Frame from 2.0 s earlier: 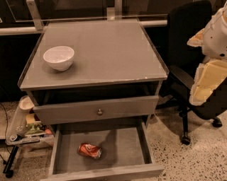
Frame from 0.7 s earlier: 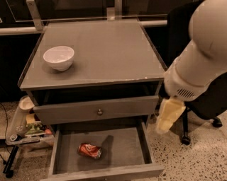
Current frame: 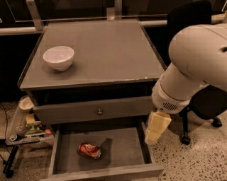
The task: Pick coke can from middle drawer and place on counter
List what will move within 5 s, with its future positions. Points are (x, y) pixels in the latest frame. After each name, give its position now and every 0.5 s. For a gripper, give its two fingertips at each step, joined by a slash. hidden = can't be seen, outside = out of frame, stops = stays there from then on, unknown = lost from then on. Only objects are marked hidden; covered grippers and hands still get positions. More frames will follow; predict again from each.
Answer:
robot gripper with yellow fingers: (149, 142)/(155, 93) (133, 152)/(140, 107) (116, 159)/(124, 119) (103, 163)/(112, 127) (101, 164)/(110, 129) (93, 167)/(104, 135) (87, 168)/(99, 139) (86, 168)/(97, 139) (82, 168)/(95, 141) (81, 168)/(93, 142) (82, 165)/(94, 141)

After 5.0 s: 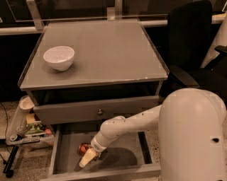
red coke can: (90, 151) (90, 151) (90, 151) (90, 150) (90, 150) (90, 150) (90, 145) (93, 141) (100, 140) (109, 145) (113, 145)
robot gripper with yellow fingers: (82, 165)/(94, 141) (82, 165)/(94, 141) (82, 165)/(94, 142) (85, 162)/(93, 144) (87, 158)/(92, 146) (87, 158)/(92, 146) (87, 153)/(93, 141) (91, 148)/(96, 137) (98, 147)/(103, 136) (107, 152)/(112, 140) (110, 153)/(116, 141)

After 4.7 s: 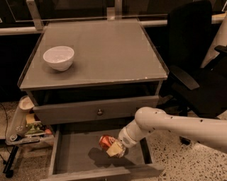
red coke can: (112, 146) (113, 145) (117, 138) (121, 131) (121, 130) (125, 118) (127, 107) (127, 96) (126, 84) (124, 70) (121, 64)
robot gripper with yellow fingers: (110, 154)/(115, 142) (111, 153)/(116, 140) (114, 147)/(120, 133) (118, 140)/(123, 126) (118, 139)/(124, 125) (122, 128)/(127, 113) (123, 118)/(129, 101) (123, 107)/(129, 90) (122, 94)/(128, 79) (121, 80)/(126, 65) (118, 74)/(124, 60)

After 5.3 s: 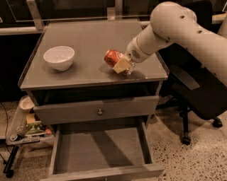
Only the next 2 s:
red coke can: (119, 62) (115, 61) stops
robot gripper with yellow fingers: (116, 71)/(122, 58) (112, 69)/(118, 56) (111, 68)/(117, 55) (110, 69)/(118, 54) (110, 70)/(118, 53)

